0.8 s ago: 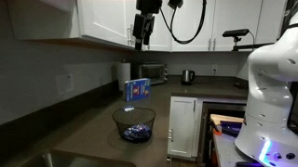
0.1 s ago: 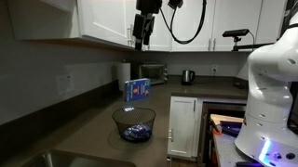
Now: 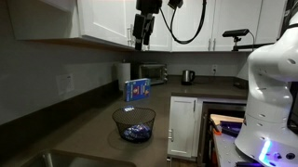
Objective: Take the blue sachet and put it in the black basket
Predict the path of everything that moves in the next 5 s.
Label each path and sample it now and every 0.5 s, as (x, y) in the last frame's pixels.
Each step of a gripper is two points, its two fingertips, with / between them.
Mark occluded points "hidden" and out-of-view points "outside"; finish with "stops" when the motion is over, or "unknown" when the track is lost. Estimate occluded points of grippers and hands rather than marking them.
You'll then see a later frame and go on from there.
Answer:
blue sachet: (128, 109) (128, 109) (128, 109) (128, 109) (128, 109) (128, 109) (128, 109) (128, 109) (129, 108) (130, 106) (135, 96)
gripper: (145, 45)/(138, 50) (144, 56)/(136, 61) (137, 67)/(129, 71) (136, 73)/(127, 76) (136, 77)/(127, 80) (137, 87)/(129, 91) (134, 98)/(126, 103) (131, 102)/(123, 108) (131, 105)/(125, 110) (130, 105)/(128, 107) (135, 98)/(134, 98)

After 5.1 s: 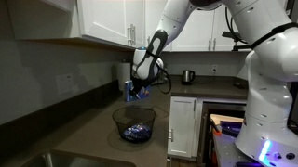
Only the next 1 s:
blue sachet: (136, 95) (143, 92) (145, 95)
gripper: (136, 96)/(135, 97) (143, 92)/(142, 93) (141, 95)/(140, 96)

